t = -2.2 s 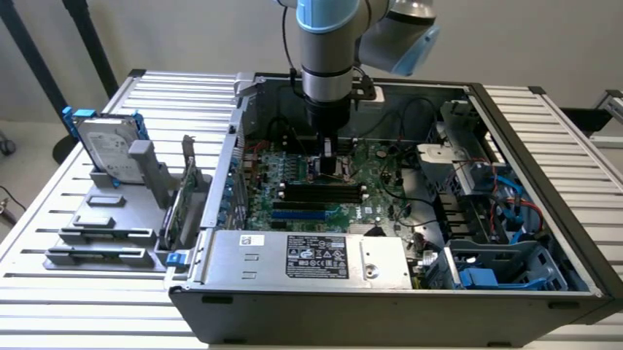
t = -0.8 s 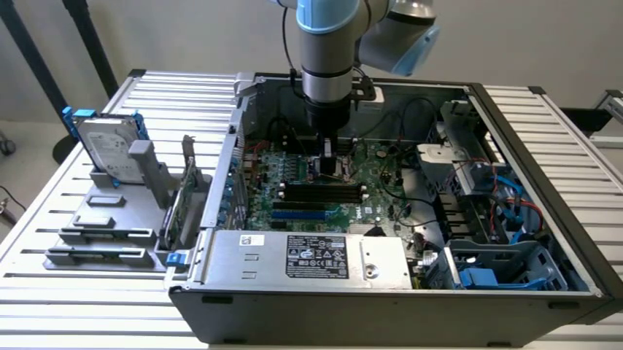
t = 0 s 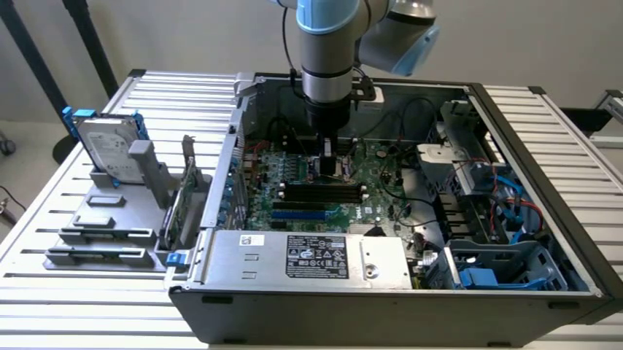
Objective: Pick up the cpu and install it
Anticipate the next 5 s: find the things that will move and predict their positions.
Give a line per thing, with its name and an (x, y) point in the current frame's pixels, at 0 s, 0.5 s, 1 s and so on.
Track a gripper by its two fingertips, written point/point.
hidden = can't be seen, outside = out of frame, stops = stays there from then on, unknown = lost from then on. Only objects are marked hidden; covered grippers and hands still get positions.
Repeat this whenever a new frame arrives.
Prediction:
gripper: (327, 181)/(326, 162) (327, 180)/(326, 161) (327, 179)/(326, 159) (325, 178)/(324, 158) (323, 175)/(322, 159) (319, 170)/(319, 161) (313, 165)/(313, 164) (309, 164)/(309, 164) stops

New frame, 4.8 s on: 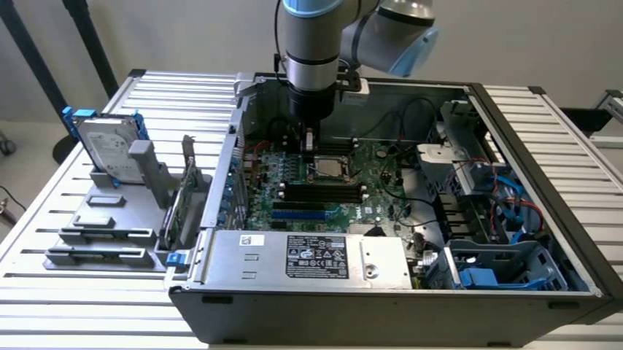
gripper: (309, 164)/(309, 164) (309, 164)/(309, 164) (309, 164)/(309, 164) (311, 158)/(311, 158) (321, 150)/(321, 150) (334, 145)/(334, 145) (347, 144)/(347, 143) (360, 144)/(360, 144) (372, 145)/(372, 145) (384, 146)/(384, 146) (388, 150)/(388, 150)

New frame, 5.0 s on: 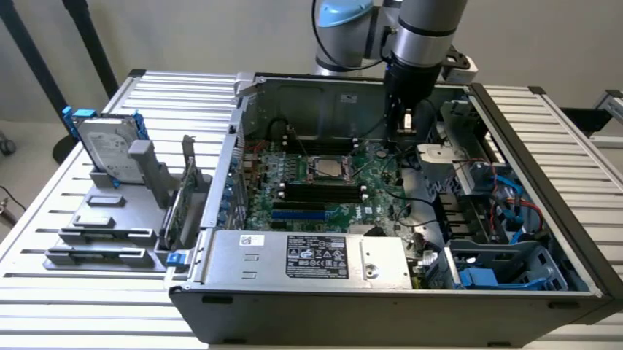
metal CPU socket load plate: (360, 158) (359, 158) (358, 157) (358, 157) (354, 156) (347, 155) (340, 158) (333, 163) (329, 166) stops
gripper: (388, 150)/(388, 150) (387, 153)/(387, 153) (383, 156)/(383, 155) (378, 156)/(378, 155) (370, 155)/(370, 155) (363, 155)/(363, 155) (354, 154)/(354, 154) (342, 154)/(342, 153) (329, 154)/(329, 154) (317, 155)/(317, 155) (315, 158)/(315, 157)

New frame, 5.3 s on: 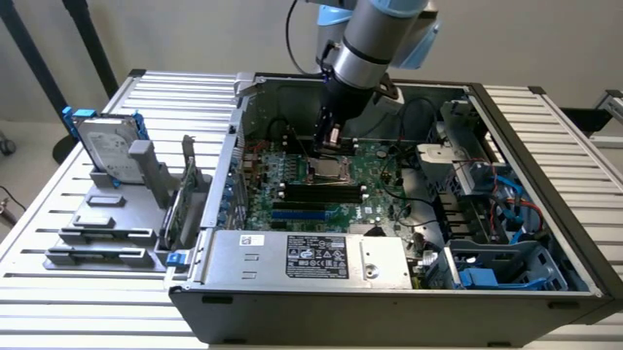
gripper: (315, 159)/(315, 159) (314, 162)/(314, 162) (312, 164)/(312, 164) (311, 166)/(311, 165) (310, 167)/(310, 167) (310, 169)/(310, 169) (310, 171)/(310, 171) (309, 170)/(309, 169) (305, 166)/(305, 166) (298, 164)/(298, 164) (296, 163)/(296, 162)

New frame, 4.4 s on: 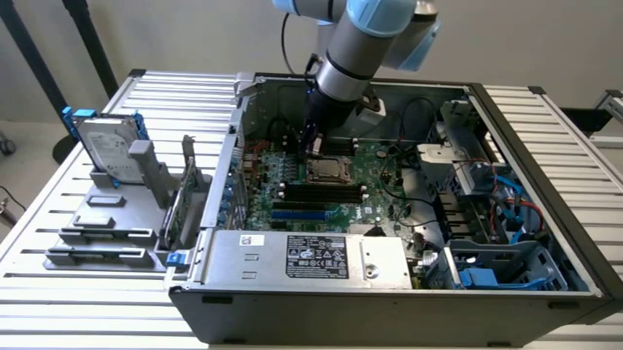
gripper: (299, 164)/(299, 164) (296, 163)/(296, 162) (296, 163)/(296, 162) (296, 163)/(296, 162) (296, 162)/(296, 162) (295, 159)/(295, 159) (294, 152)/(294, 152) (293, 148)/(293, 148) (292, 147)/(292, 147) (287, 146)/(287, 146) (282, 143)/(282, 143)

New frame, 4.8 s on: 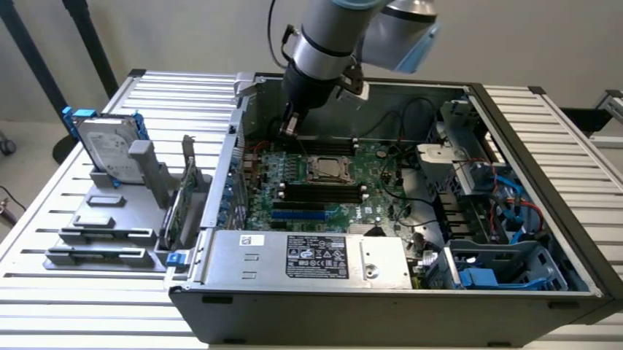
thin metal socket lever: (300, 143) (300, 143) (300, 143) (300, 143) (300, 142) (302, 142) (303, 141) (307, 141) (310, 140) (316, 144) (320, 147)
gripper: (283, 145)/(283, 144) (280, 141)/(280, 141) (281, 140)/(281, 139) (283, 139)/(283, 139) (285, 138)/(285, 138) (289, 137)/(289, 137) (292, 137)/(293, 136) (297, 136)/(298, 136) (303, 136)/(303, 136) (307, 138)/(307, 137) (308, 141)/(308, 140)

